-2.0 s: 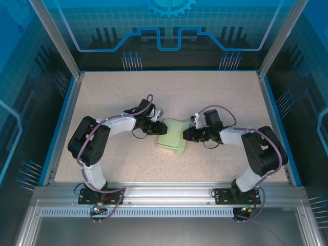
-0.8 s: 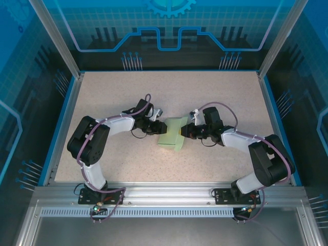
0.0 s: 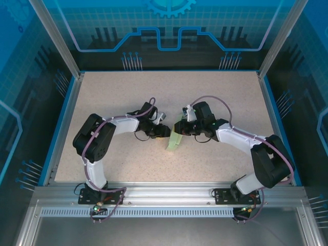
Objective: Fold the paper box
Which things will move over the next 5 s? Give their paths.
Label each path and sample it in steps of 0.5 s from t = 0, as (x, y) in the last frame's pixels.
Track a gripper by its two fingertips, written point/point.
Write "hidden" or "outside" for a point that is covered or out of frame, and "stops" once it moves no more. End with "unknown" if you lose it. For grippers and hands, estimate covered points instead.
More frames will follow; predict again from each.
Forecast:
robot's left gripper: (164, 136)/(169, 136) (153, 136)/(163, 137) (163, 136)/(176, 144) (168, 133)/(179, 141) (169, 134)/(176, 139) (168, 135)/(173, 139) (161, 131)/(165, 136) (160, 132)/(163, 138) (161, 132)/(164, 138) (161, 132)/(164, 138) (162, 130)/(165, 135)
robot's right gripper: (174, 129)/(175, 130) (172, 128)/(174, 128) (172, 128)/(173, 128) (172, 127)/(173, 128) (172, 126)/(175, 126) (182, 119)/(188, 120) (184, 113)/(191, 108) (184, 121)/(187, 113) (185, 120)/(185, 119) (186, 119)/(186, 118) (186, 116)/(186, 116)

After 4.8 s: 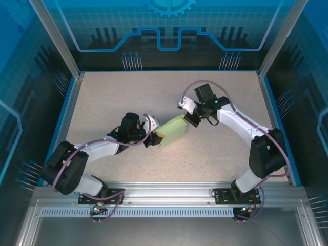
robot's left gripper: (161, 131)/(164, 137) (163, 130)/(166, 136) (163, 131)/(166, 136) (163, 131)/(166, 136) (162, 130)/(166, 137) (156, 123)/(164, 131) (151, 134)/(157, 139) (154, 133)/(156, 135) (155, 134)/(156, 134) stops
robot's right gripper: (185, 118)/(185, 118) (186, 118)/(187, 118) (185, 118)/(186, 118) (187, 119)/(187, 119) (187, 121)/(187, 121) (186, 123)/(186, 123) (186, 123)/(186, 123) stops

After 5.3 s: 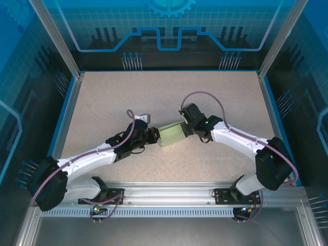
robot's left gripper: (158, 132)/(158, 132) (158, 134)/(159, 134) (158, 133)/(158, 133) (158, 137)/(160, 137) (152, 137)/(161, 138) (148, 131)/(158, 128) (154, 133)/(162, 130) (154, 133)/(163, 131) (154, 136)/(164, 133) (158, 136)/(166, 133) (158, 137)/(165, 135)

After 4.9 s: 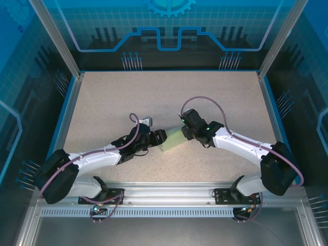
light green paper box: (172, 138) (173, 137) (173, 137) (173, 137) (174, 136) (175, 135) (176, 134) (176, 134) (176, 133) (177, 117) (177, 106)
robot's left gripper: (158, 136)/(165, 134) (159, 137)/(166, 136) (159, 138)/(166, 136) (158, 137)/(166, 135) (157, 130)/(167, 129) (156, 129)/(166, 128) (159, 132)/(165, 131) (160, 132)/(166, 131) (160, 131)/(166, 131) (161, 119)/(167, 118) (163, 110)/(169, 109)
robot's right gripper: (187, 129)/(192, 126) (187, 128)/(194, 123) (184, 124)/(190, 122) (184, 126)/(188, 125) (189, 130)/(193, 130) (189, 130)/(193, 129) (188, 128)/(193, 127) (187, 127)/(194, 126) (187, 129)/(192, 129) (186, 116)/(191, 116) (185, 100)/(190, 100)

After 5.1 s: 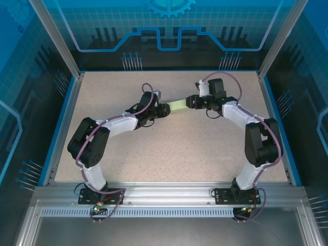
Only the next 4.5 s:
light green paper box: (177, 106) (178, 116) (177, 120) stops
robot's left gripper: (162, 110)/(169, 109) (162, 120)/(169, 119) (159, 125)/(168, 124) (143, 110)/(157, 113) (116, 106)/(135, 108) (109, 114)/(127, 115) (105, 114)/(122, 114) stops
robot's right gripper: (186, 102)/(191, 102) (188, 120)/(193, 119) (191, 124)/(198, 123) (208, 105)/(224, 100) (223, 113)/(244, 112) (220, 120)/(238, 119) (213, 115)/(231, 113) (211, 116)/(228, 113) stops

